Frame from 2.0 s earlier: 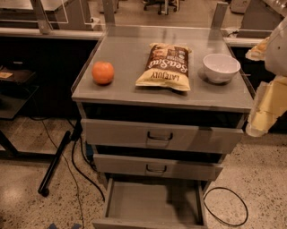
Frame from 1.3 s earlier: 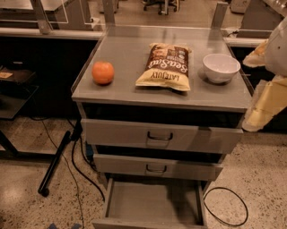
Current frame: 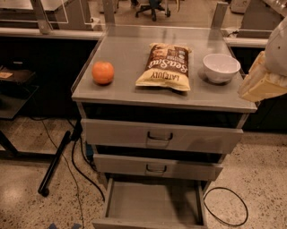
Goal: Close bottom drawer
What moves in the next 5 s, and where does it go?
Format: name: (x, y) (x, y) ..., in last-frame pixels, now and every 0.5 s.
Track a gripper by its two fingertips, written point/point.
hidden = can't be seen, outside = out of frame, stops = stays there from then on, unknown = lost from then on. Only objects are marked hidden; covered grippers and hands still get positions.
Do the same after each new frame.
robot gripper with yellow fingers: (240, 90)/(241, 95) (239, 116)/(239, 120) (234, 153)/(235, 157) (233, 158)/(234, 162) (231, 173)/(232, 177) (229, 183)/(230, 187) (226, 194)/(227, 198) (222, 214)/(223, 216) (217, 227)/(218, 227) (217, 227)/(218, 227) outside

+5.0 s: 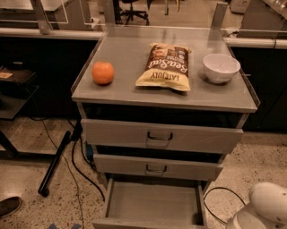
gray drawer with black handle: (152, 206) (152, 206) (152, 206) (152, 206) (152, 206) (152, 206) (152, 206) (153, 205) (153, 202) (153, 199) (153, 196)

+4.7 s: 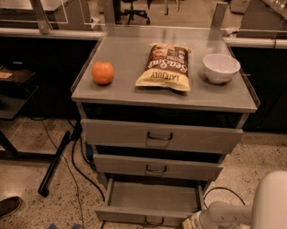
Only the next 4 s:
gray drawer with black handle: (153, 198) (153, 195) (153, 191) (153, 189) (154, 187) (154, 184) (155, 180) stops
robot gripper with yellow fingers: (183, 222)/(184, 225) (182, 216)/(183, 219) (181, 211)/(182, 214) (180, 207)/(181, 210) (180, 205)/(180, 208) (181, 199)/(181, 202) (183, 190)/(183, 193) stops

